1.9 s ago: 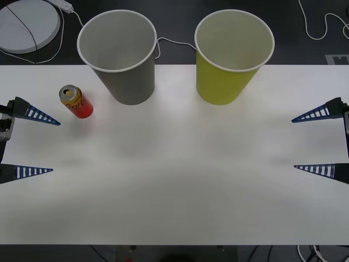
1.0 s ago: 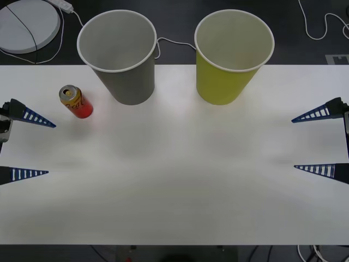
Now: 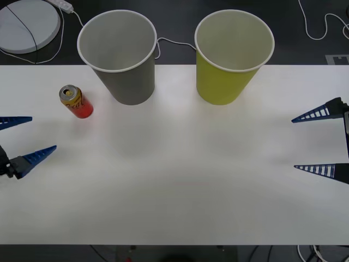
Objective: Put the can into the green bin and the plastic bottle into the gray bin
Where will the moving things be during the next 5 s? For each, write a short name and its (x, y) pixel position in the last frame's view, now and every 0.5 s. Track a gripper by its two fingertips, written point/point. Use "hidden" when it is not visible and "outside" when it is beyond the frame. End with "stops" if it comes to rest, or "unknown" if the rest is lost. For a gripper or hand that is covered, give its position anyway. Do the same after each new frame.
red and yellow Coca-Cola can: (76, 102) (76, 102) (76, 102) (76, 102) (76, 102) (76, 102) (76, 102) (76, 102) (76, 102) (74, 103) (63, 115)
robot's left gripper: (55, 148)/(34, 121) (56, 137)/(27, 122) (62, 133)/(29, 124) (68, 130)/(36, 122) (77, 122)/(46, 115) (85, 115)/(54, 108) (91, 108)/(61, 101) (96, 102)/(66, 97) (90, 101)/(73, 97) (84, 103)/(77, 101) (74, 115)/(67, 113)

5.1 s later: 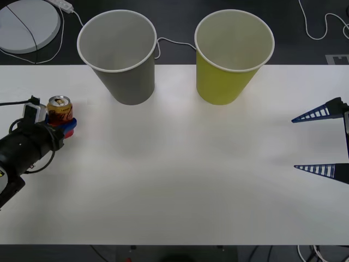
red and yellow Coca-Cola can: (61, 117) (47, 128) (40, 112) (34, 95) (33, 66) (56, 35) (95, 24) (140, 23) (172, 24) (209, 14) (234, 6)
robot's left gripper: (72, 118)/(65, 115) (59, 130)/(52, 126) (51, 141)/(47, 134) (44, 118)/(42, 110) (44, 74)/(42, 66) (67, 47)/(65, 37) (109, 35)/(108, 25) (152, 47)/(150, 37) (175, 41)/(172, 32) (212, 26)/(207, 19) (239, 17)/(234, 10)

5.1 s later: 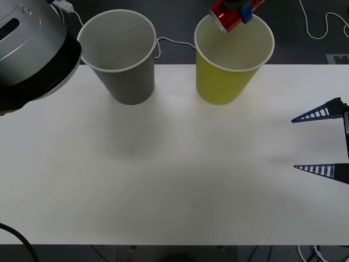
red and yellow Coca-Cola can: (240, 4) (236, 25) (233, 46) (230, 66) stops
robot's left gripper: (242, 15)/(236, 8) (243, 17)/(236, 7) (255, 28)/outside (227, 31)/outside (162, 46)/(150, 9) (105, 69)/(99, 27) (66, 96)/(66, 52) (40, 121)/(44, 75) (32, 144)/(38, 99) (34, 156)/(41, 111) (36, 157)/(43, 113)

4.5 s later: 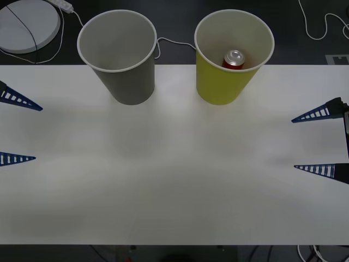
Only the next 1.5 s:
robot's left gripper: (34, 156)/(41, 112) (36, 157)/(43, 113) (50, 159)/(54, 116) (54, 161)/(58, 119)

